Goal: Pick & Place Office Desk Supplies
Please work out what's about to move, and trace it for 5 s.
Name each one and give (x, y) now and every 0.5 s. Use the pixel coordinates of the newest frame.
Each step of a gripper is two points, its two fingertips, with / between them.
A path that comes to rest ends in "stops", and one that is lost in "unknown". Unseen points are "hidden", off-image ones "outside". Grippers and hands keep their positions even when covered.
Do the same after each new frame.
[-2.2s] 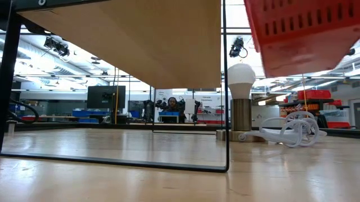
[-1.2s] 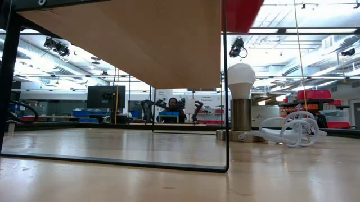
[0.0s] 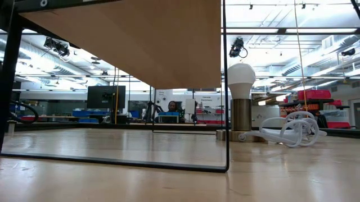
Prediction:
robot's left gripper: (124, 47)/(123, 46) (124, 47)/(123, 46) (124, 47)/(123, 47) (122, 38)/(120, 37) (92, 1)/(92, 1) outside outside outside outside stops

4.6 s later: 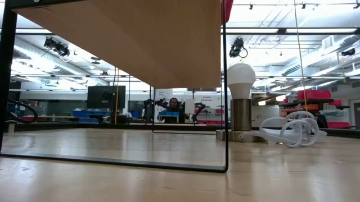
red plastic basket: (183, 0) (175, 0) hidden hidden hidden hidden hidden hidden hidden hidden hidden
robot's left gripper: outside outside outside outside outside outside outside outside outside outside (85, 20)/(85, 20)
robot's right gripper: outside outside (218, 6)/(218, 6) (206, 14)/(206, 14) outside outside outside outside outside outside outside

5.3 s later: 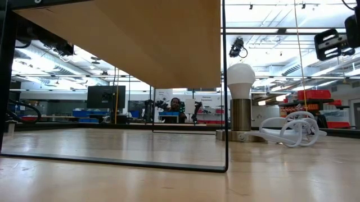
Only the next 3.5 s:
robot's left gripper: (89, 29)/(89, 29) (94, 53)/(94, 53) (94, 53)/(94, 53) (91, 45)/(89, 44) (99, 47)/(99, 45) stops
robot's right gripper: outside (359, 21)/(355, 23) stops

